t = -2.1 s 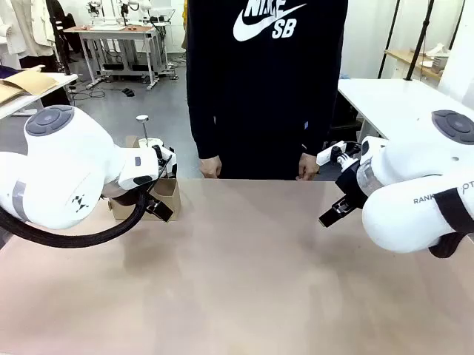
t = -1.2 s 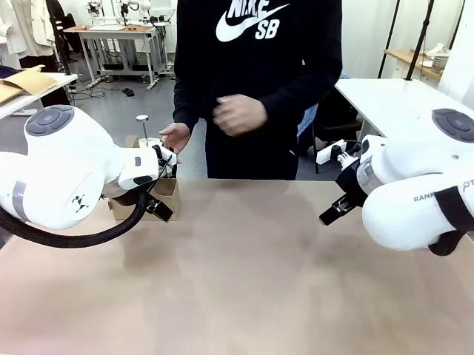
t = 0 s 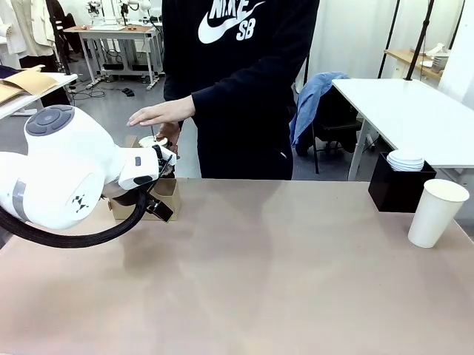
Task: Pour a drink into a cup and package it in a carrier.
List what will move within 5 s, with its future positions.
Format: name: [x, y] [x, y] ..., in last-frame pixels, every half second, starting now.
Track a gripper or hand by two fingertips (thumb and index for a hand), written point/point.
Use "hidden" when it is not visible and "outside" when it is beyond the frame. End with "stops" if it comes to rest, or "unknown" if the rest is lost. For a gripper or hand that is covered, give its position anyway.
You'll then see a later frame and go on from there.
glass French press: [157, 162] [157, 162] [157, 162] [157, 162] [157, 162] [157, 162] [157, 162] [160, 152] [165, 140] [169, 124] [175, 104]
white paper cup: [435, 212] [435, 212] [435, 212] [435, 212] [435, 212] [434, 212] [433, 212] [433, 212] [432, 211] [426, 203] [412, 184]
hand on the left: [156, 138]/[165, 148] [156, 138]/[165, 148] [158, 139]/[166, 148] [159, 140]/[166, 148] [160, 141]/[167, 149] [160, 141]/[167, 149] [160, 142]/[167, 149] [159, 131]/[166, 139] [158, 116]/[165, 126] [159, 99]/[163, 110] [161, 76]/[161, 90]
hand on the right: [140, 124]/[127, 124] [141, 125]/[128, 126] [142, 130]/[130, 129] [144, 134]/[132, 133] [145, 139]/[134, 136] [148, 131]/[135, 137] [150, 123]/[137, 137] [154, 114]/[142, 126] [159, 105]/[148, 111] [167, 91]/[155, 92] [178, 69]/[166, 66]
robot's right gripper: outside outside outside outside [463, 197]/[464, 214] [451, 200]/[454, 217] [437, 202]/[441, 219] [420, 205]/[424, 221] [413, 201]/[416, 215] [414, 202]/[418, 215] [410, 181]/[408, 193]

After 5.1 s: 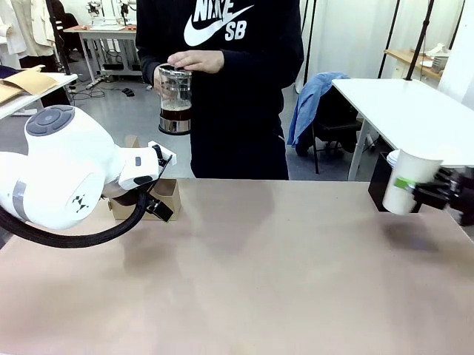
glass French press: [176, 100] [187, 101] [224, 100] [246, 107] [267, 113] [279, 117] [280, 117] [283, 117] [284, 117] [282, 119] [256, 124]
white paper cup: [410, 180] [335, 153] [305, 155] [305, 157] stops
hand on the left: [161, 71]/[160, 86] [174, 73]/[173, 88] [213, 71]/[210, 90] [242, 78]/[238, 94] [271, 85]/[265, 97] [290, 88]/[284, 99] [294, 88]/[288, 100] [299, 89]/[292, 101] [300, 89]/[293, 101] [290, 88]/[283, 102] [254, 89]/[248, 106]
hand on the right: [180, 65]/[168, 61] [190, 67]/[180, 61] [233, 68]/[224, 63] [254, 77]/[256, 76] [275, 85]/[288, 89] [289, 90]/[309, 100] [294, 90]/[313, 104] [298, 92]/[317, 107] [298, 93]/[318, 107] [289, 89]/[310, 99] [258, 89]/[267, 93]
robot's right gripper: [404, 171]/[400, 184] [334, 145]/[323, 155] [300, 149]/[288, 156] [302, 152]/[290, 160] stops

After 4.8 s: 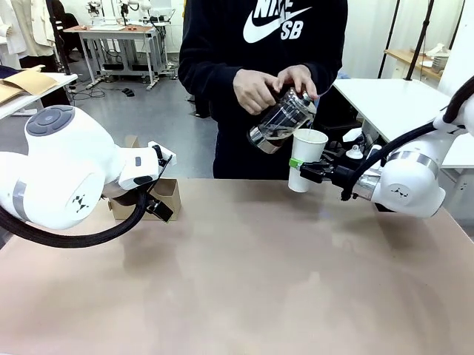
glass French press: [281, 121] [219, 128] [162, 148] [149, 161] stops
white plastic lid: hidden hidden hidden hidden hidden hidden hidden hidden [407, 121] [358, 128] [310, 135]
hand on the left: [281, 86]/[274, 104] [215, 93]/[210, 110] [166, 122]/[166, 134] [155, 137]/[159, 147] [165, 145]/[167, 154] [187, 161]/[186, 170] [210, 177]/[206, 186] [226, 176]/[221, 183] [261, 163]/[261, 174] [277, 156]/[278, 184] [292, 149]/[295, 195]
hand on the right: [278, 85]/[298, 91] [226, 95]/[221, 97] [167, 119]/[152, 117] [147, 135]/[133, 133] [187, 136]/[179, 133] [279, 137]/[281, 140] [370, 138]/[382, 146] [390, 143]/[399, 150] [393, 118]/[416, 122] [340, 126]/[357, 132] [287, 134]/[297, 141]

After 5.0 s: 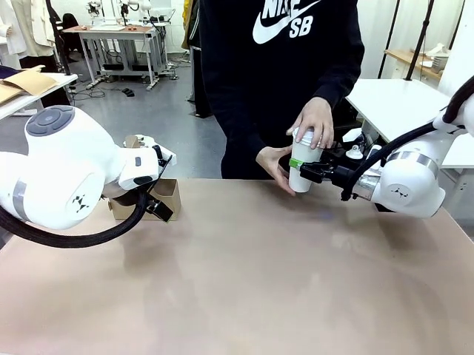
glass French press: [149, 161] [149, 161] [149, 161] [149, 161] [152, 159] [154, 156] [180, 149] [226, 142] [281, 123] [319, 96] [344, 89]
white paper cup: [305, 160] [305, 161] [306, 161] [306, 161] [306, 161] [306, 161] [306, 161] [308, 164] [309, 171] [308, 166] [301, 150]
white plastic lid: [310, 135] [310, 135] [311, 136] [311, 137] [311, 137] [311, 137] [312, 137] [313, 139] [314, 146] [313, 142] [305, 125]
hand on the left: [292, 149]/[295, 195] [258, 158]/[258, 189] [224, 168]/[221, 184] [193, 175]/[187, 179] [180, 157]/[179, 164] [167, 138]/[171, 150] [180, 121]/[182, 137] [215, 117]/[214, 132] [266, 107]/[269, 117] [307, 79]/[310, 90] [335, 74]/[338, 83]
hand on the right: [287, 134]/[297, 141] [289, 136]/[296, 146] [291, 138]/[296, 150] [291, 139]/[294, 154] [300, 147]/[302, 160] [309, 154]/[310, 167] [305, 157]/[304, 168] [289, 156]/[285, 165] outside outside outside
robot's right gripper: [301, 153]/[289, 161] [301, 154]/[290, 162] [301, 154]/[289, 161] [301, 154]/[289, 161] [301, 154]/[289, 161] [301, 154]/[290, 162] [302, 154]/[290, 162] [302, 155]/[291, 163] [304, 165]/[293, 172] stops

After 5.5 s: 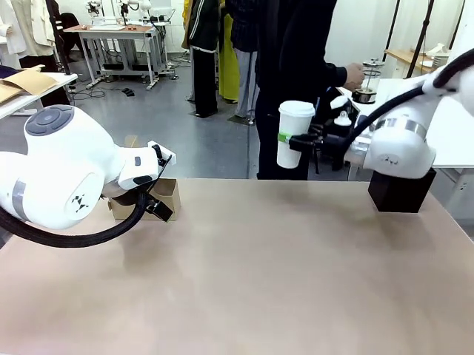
glass French press: [368, 82] [381, 81] [395, 80] [407, 84] [416, 89] stops
white paper cup: [294, 135] [312, 96] [336, 54] [347, 39] stops
white plastic lid: [297, 108] [318, 66] [345, 19] [356, 0] stops
hand on the left: [363, 68]/[365, 76] [376, 69]/[378, 77] [389, 69]/[390, 78] [401, 74]/[402, 83] [403, 84]/[402, 94] [369, 106]/[361, 116] [338, 121]/[335, 133] [337, 125]/[334, 133] stops
robot's left gripper: [168, 220]/[144, 203] [168, 220]/[144, 203] [168, 220]/[144, 203] [168, 220]/[144, 203] [168, 220]/[144, 203] [168, 220]/[144, 203] [168, 220]/[144, 203] [145, 184]/[115, 170] [141, 130]/[106, 123] [147, 140]/[113, 137] [144, 146]/[120, 144]
robot's right gripper: [289, 133]/[279, 140] [292, 99]/[283, 108] [329, 37]/[320, 44] [335, 35]/[327, 41] stops

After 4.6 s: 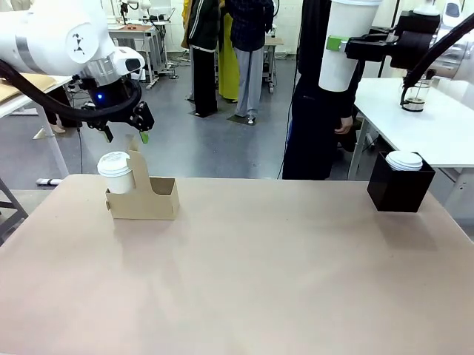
white paper cup: [348, 41] [348, 41] [348, 41] [348, 41] [348, 41] [348, 41] [348, 41] [348, 41] [350, 44] [357, 85] [347, 139]
white plastic lid: [357, 0] [357, 0] [357, 0] [357, 0] [357, 0] [357, 0] [357, 0] [357, 0] [358, 1] [366, 45] [353, 102]
cardboard cup carrier: [144, 191] [144, 191] [144, 192] [150, 193] [183, 198] [207, 210] [227, 227] [246, 243] stops
white lidded cup: [120, 181] [120, 181] [121, 180] [127, 181] [155, 186] [179, 198] [200, 213] [221, 228] [226, 229] stops
robot's left gripper: [146, 142]/[115, 140] [143, 147]/[124, 145] [142, 152]/[138, 151] [141, 151]/[140, 151] [156, 138]/[155, 138] [221, 177]/[220, 177] [246, 194]/[245, 194] [250, 196]/[245, 195] [267, 188]/[227, 187] [245, 163]/[210, 157] [129, 181]/[114, 161]
robot's right gripper: [337, 34]/[329, 40] [337, 34]/[329, 40] [337, 34]/[329, 40] [337, 34]/[329, 40] [337, 33]/[329, 40] [337, 33]/[329, 39] [337, 33]/[329, 39] [337, 33]/[329, 39] [338, 36]/[330, 42] [342, 81]/[343, 87] [327, 142]/[336, 152]

